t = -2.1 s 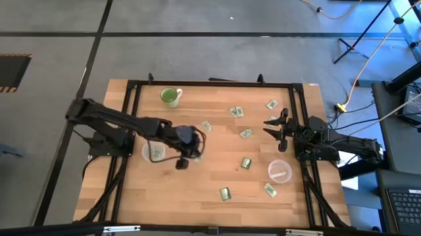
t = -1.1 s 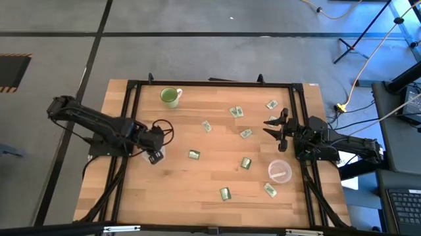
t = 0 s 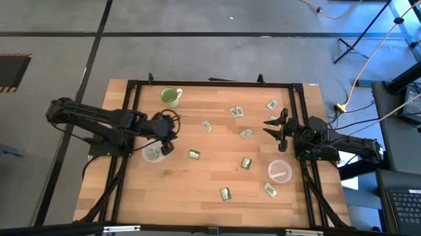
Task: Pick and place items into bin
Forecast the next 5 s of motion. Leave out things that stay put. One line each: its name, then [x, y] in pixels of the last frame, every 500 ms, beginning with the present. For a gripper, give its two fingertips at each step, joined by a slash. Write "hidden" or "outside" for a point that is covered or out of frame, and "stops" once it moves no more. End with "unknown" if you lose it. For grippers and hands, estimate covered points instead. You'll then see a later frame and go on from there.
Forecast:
robot's left gripper: [177, 134]/[178, 137] [203, 129]/[204, 133] [209, 125]/[209, 128] [207, 127]/[208, 129] [207, 129]/[207, 129] [207, 129]/[207, 129] [207, 125]/[207, 127] [206, 126]/[207, 129] [205, 128]/[206, 130] [205, 130]/[205, 130] [207, 126]/[207, 126]

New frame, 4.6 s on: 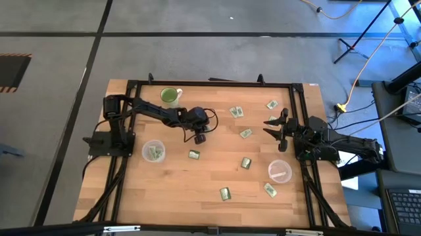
green and white packet: [206, 128] [205, 125] [194, 128] [182, 138] hidden hidden hidden hidden [153, 154] stops
robot's left gripper: [205, 130]/[205, 130] [206, 126]/[206, 126] [195, 127]/[195, 127] [179, 143]/[179, 143] [161, 154]/[161, 154] [154, 151]/[154, 151] [153, 150]/[153, 151] [161, 144]/[162, 147] [182, 140]/[183, 144] [201, 140]/[201, 143] [201, 130]/[201, 133]
robot's right gripper: [263, 129]/[264, 123] [263, 129]/[264, 123] [263, 129]/[264, 123] [263, 129]/[264, 123] [263, 129]/[264, 123] [263, 129]/[264, 123] [263, 129]/[264, 123] [263, 129]/[264, 123] [263, 128]/[264, 122] [264, 130]/[264, 125] [255, 146]/[256, 143]

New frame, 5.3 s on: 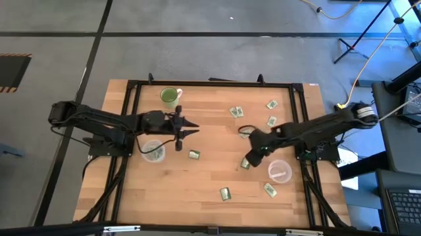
robot's right gripper: [251, 157]/[254, 155] [251, 162]/[254, 161] [250, 162]/[253, 160] [248, 161]/[251, 159] [247, 162]/[250, 161] [246, 163]/[249, 161] [248, 164]/[250, 163] [250, 163]/[250, 163] [251, 159]/[251, 159] [242, 158]/[242, 157] [244, 158]/[245, 156]

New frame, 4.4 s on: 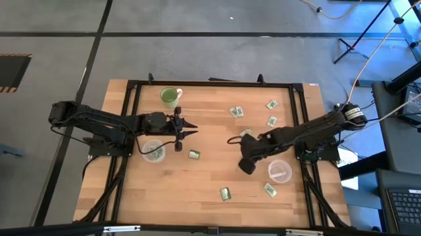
robot's right gripper: [245, 158]/[245, 157] [242, 159]/[242, 157] [245, 160]/[251, 154] [244, 161]/[250, 156] [245, 162]/[250, 158] [247, 160]/[249, 159] [246, 160]/[247, 160] [275, 166]/[276, 165] [283, 168]/[284, 168] [278, 172]/[279, 171] [277, 173]/[281, 171]

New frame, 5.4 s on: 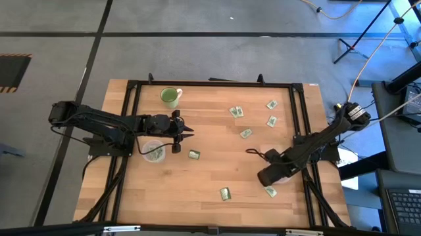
green and white packet: [270, 190] hidden hidden hidden hidden hidden hidden hidden hidden hidden [205, 167]
robot's left gripper: [194, 131]/[194, 135] [194, 131]/[194, 135] [194, 131]/[194, 135] [194, 131]/[194, 135] [194, 131]/[194, 135] [194, 131]/[194, 135] [194, 131]/[194, 135] [195, 134]/[195, 138] [195, 160]/[193, 164] [202, 163]/[200, 166] [205, 165]/[203, 169]
robot's right gripper: [272, 177]/[277, 174] [262, 182]/[266, 178] [261, 189]/[265, 185] [266, 194]/[271, 192] [271, 195]/[276, 194] [270, 195]/[274, 195] [273, 195]/[273, 195] [265, 192]/[265, 192] [234, 178]/[234, 178] [215, 173]/[215, 173] [210, 168]/[210, 168]

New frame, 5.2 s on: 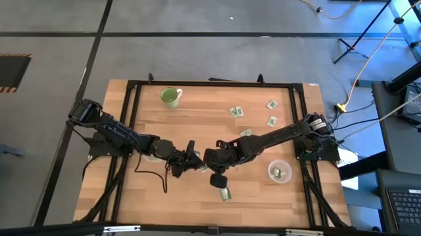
green and white packet: [205, 167] [204, 166] [195, 158] [174, 149] [159, 148] [155, 150] hidden hidden hidden [155, 151] [155, 151]
robot's left gripper: [205, 165]/[204, 167] [204, 166]/[204, 166] [198, 158]/[198, 158] [175, 146]/[175, 146] [159, 147]/[159, 147] [152, 145]/[153, 145] [152, 145]/[153, 147] [158, 142]/[159, 145] [188, 145]/[187, 148] [191, 149]/[190, 152] [191, 149]/[190, 153]
robot's right gripper: [210, 168]/[210, 168] [211, 170]/[211, 169] [223, 165]/[225, 158] [234, 155]/[236, 148] [245, 145]/[248, 139] [248, 143]/[251, 137] [246, 143]/[250, 137] stops

